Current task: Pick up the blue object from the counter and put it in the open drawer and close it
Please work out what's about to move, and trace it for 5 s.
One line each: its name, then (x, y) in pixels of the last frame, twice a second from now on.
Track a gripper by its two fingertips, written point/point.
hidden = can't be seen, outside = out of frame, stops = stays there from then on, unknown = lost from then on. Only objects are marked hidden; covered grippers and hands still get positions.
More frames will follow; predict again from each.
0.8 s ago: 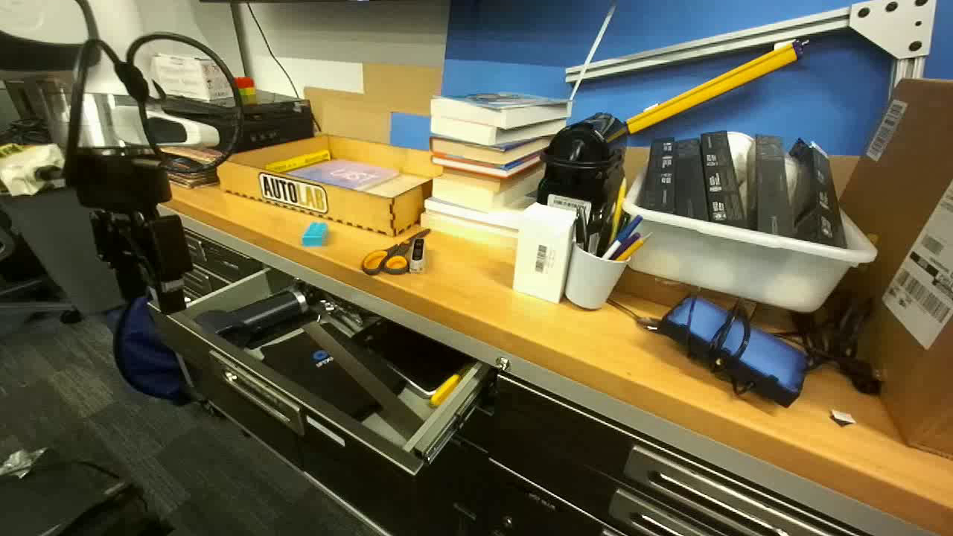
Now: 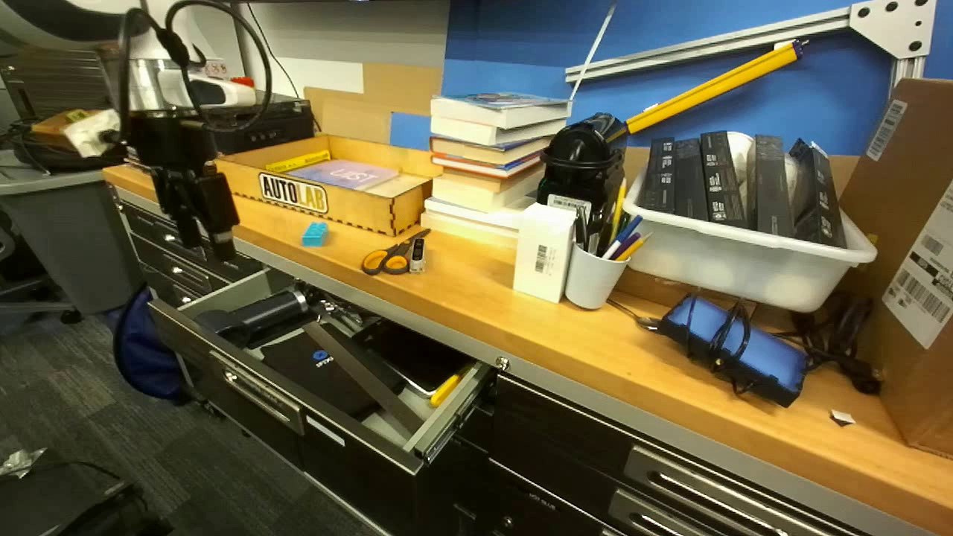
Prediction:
blue toy brick: (314, 234) (314, 234) (314, 234) (314, 236) (296, 269) (279, 330) (295, 369) (266, 392) (237, 415) (218, 431) (213, 435)
black drawer with metal handle: (320, 375) (320, 375) (320, 375) (320, 375) (320, 375) (320, 375) (315, 379) (295, 394) (276, 409) (262, 419) (258, 422)
gripper: (227, 259)/(196, 248) (294, 226)/(260, 220) (323, 229)/(290, 224) (331, 239)/(313, 237) (311, 257)/(297, 255) (283, 344)/(270, 339) (300, 366)/(285, 348) (241, 408)/(225, 373) (216, 398)/(205, 356) (159, 413)/(145, 369) (119, 455)/(104, 410)

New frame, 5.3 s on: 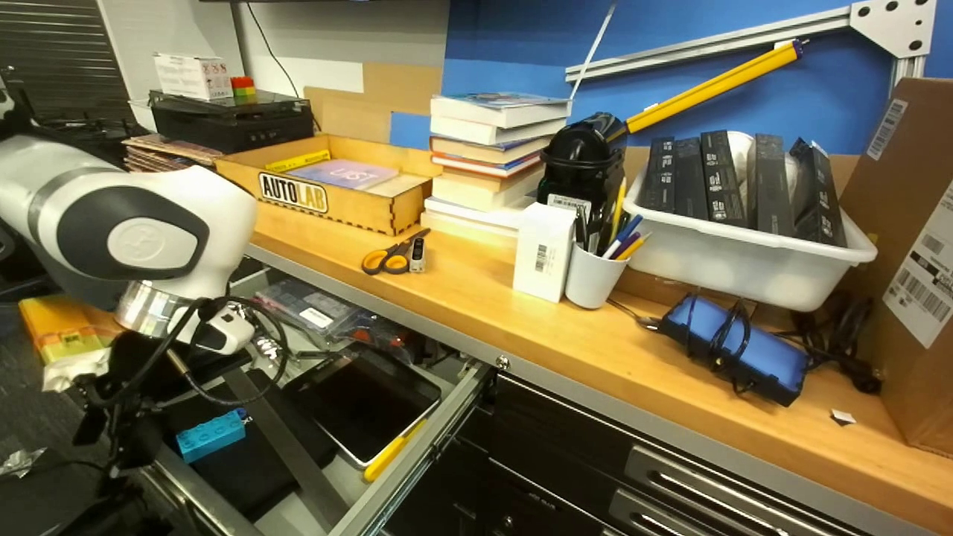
blue toy brick: (211, 436) (266, 397) (320, 358) (364, 325) (370, 321) (371, 320) (371, 320) hidden hidden hidden hidden
black drawer with metal handle: (258, 423) (298, 399) (338, 376) (372, 357) (376, 353) (377, 353) (378, 351) (384, 346) stops
gripper: (108, 490)/(85, 445) (147, 476)/(131, 428) (241, 402)/(240, 359) (303, 370)/(315, 334) (304, 379)/(327, 344) (283, 402)/(304, 370) (305, 416)/(331, 385) (322, 397)/(351, 369) (287, 373)/(311, 343) (181, 313)/(198, 294) (198, 201)/(185, 208)

